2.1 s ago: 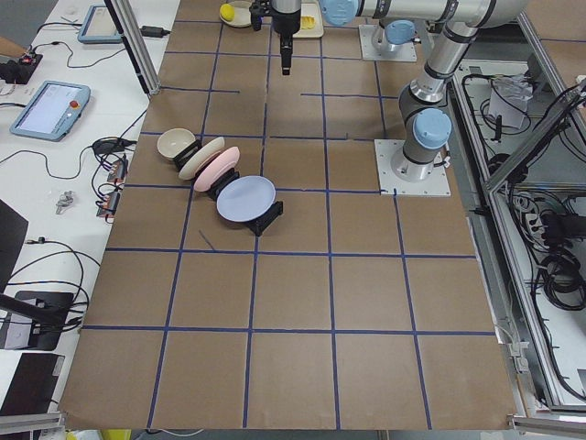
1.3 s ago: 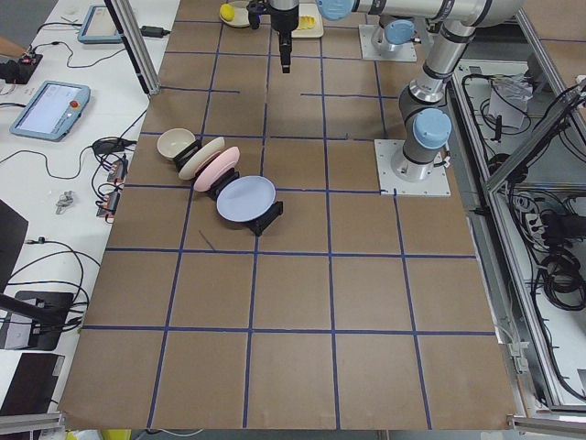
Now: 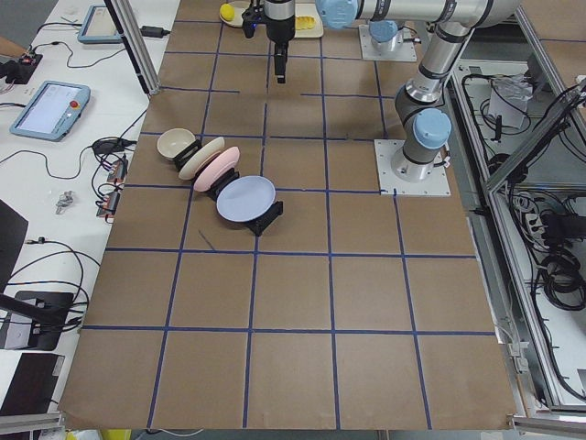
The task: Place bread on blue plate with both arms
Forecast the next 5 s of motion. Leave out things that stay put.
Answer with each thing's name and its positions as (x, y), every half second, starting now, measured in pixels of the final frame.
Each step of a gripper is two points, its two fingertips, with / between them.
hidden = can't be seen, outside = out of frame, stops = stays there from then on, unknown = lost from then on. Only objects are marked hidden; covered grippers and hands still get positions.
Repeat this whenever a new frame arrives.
blue plate: (245, 199) (245, 199) (245, 199) (245, 199) (245, 199) (245, 199) (245, 199) hidden (268, 175) (275, 141) (282, 101)
robot's left gripper: (282, 84)/(284, 64) (270, 116)/(272, 94) (252, 169)/(257, 143) (236, 218)/(244, 190) (232, 235)/(238, 208) (236, 234)/(241, 210) (241, 223)/(242, 217) (243, 220)/(244, 219) (256, 202)/(257, 201) (278, 152)/(278, 151) (280, 108)/(280, 106)
robot's right gripper: (290, 11)/(286, 1) (295, 22)/(292, 13) (302, 28)/(298, 20) (303, 28)/(299, 20) (302, 27)/(300, 22) (299, 21)/(299, 20) outside outside outside outside outside

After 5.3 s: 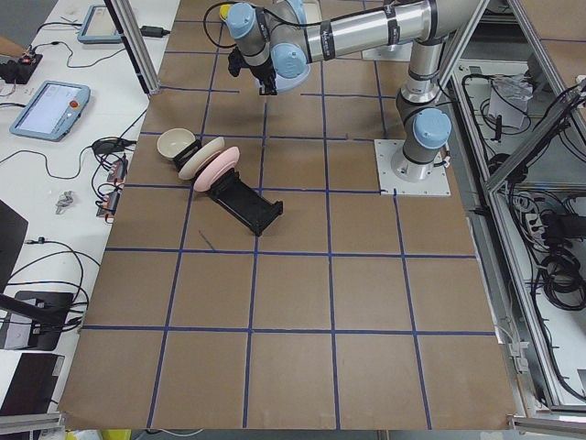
blue plate: (287, 74) (284, 70) (279, 69) (272, 75) (271, 83) (269, 90) stops
yellow bread: hidden hidden hidden (264, 4) hidden hidden (254, 71) (264, 80) (266, 82) stops
robot's left gripper: (275, 94)/(275, 93) (273, 87)/(273, 86) (273, 84)/(273, 83) (263, 91)/(263, 90) (255, 95)/(257, 91) (248, 102)/(251, 84) (265, 98)/(267, 79) (280, 84)/(282, 65) (283, 78)/(285, 59) stops
robot's right gripper: outside outside outside (262, 7)/(262, 6) (261, 14)/(261, 12) (250, 44)/(250, 43) (253, 74)/(253, 73) (264, 82)/(264, 80) (269, 84)/(269, 82) (265, 85)/(265, 72) (246, 40)/(248, 24)

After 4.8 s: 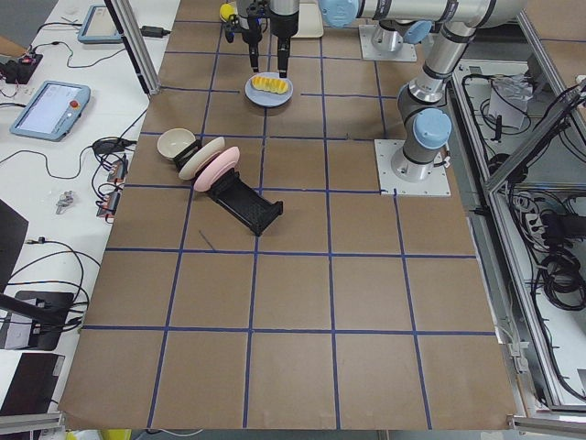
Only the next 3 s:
robot's right gripper: (256, 68)/(256, 52) (238, 14)/outside outside outside outside outside outside

